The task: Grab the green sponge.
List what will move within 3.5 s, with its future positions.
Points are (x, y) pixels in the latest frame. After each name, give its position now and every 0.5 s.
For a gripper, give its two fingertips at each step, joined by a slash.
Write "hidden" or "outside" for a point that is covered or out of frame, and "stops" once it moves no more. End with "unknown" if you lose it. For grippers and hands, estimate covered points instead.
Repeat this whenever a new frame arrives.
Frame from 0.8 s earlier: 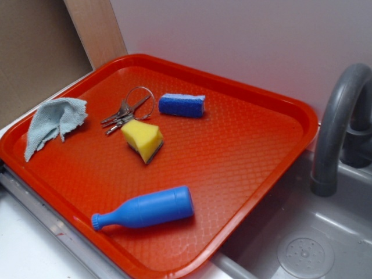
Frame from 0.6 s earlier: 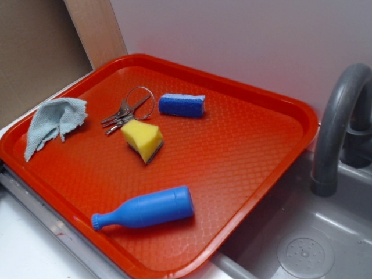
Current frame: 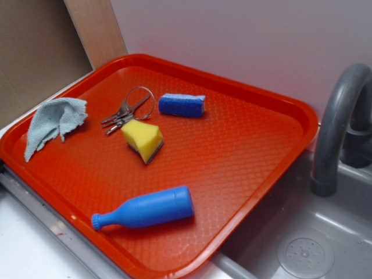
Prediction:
yellow sponge with green scouring pad: (143, 140) (143, 140) (143, 140) (143, 140) (143, 141) (102, 104) (61, 67) (28, 37)
robot's right gripper: outside outside/(0, 16) (66, 27)/(37, 53) (100, 86)/(62, 107) (145, 130)/(117, 151) (155, 142)/(131, 161) (102, 102)/(93, 118) (19, 23)/(22, 32)

